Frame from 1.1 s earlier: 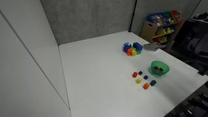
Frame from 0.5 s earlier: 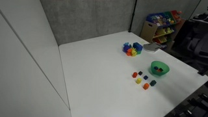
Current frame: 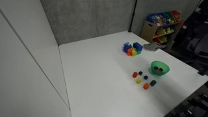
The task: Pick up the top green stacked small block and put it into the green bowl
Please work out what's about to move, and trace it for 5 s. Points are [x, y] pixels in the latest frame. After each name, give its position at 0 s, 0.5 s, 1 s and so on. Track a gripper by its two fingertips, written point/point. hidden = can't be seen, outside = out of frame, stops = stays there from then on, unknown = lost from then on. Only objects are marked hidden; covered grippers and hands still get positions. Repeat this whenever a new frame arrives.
small dark green block: [154, 82] [154, 82] [154, 82] [154, 82] [154, 82] [154, 82] [154, 80] [154, 74] [156, 63] [157, 66] [158, 69]
gripper: [189, 33]/[182, 33] [176, 48]/[168, 51] [173, 65]/[164, 68] [169, 73]/[160, 76] [165, 79]/[156, 82] [159, 80]/[151, 83] [155, 80]/[152, 81] [153, 73]/[150, 74] [157, 62]/[154, 63] [164, 60]/[159, 61] [168, 57]/[159, 58]

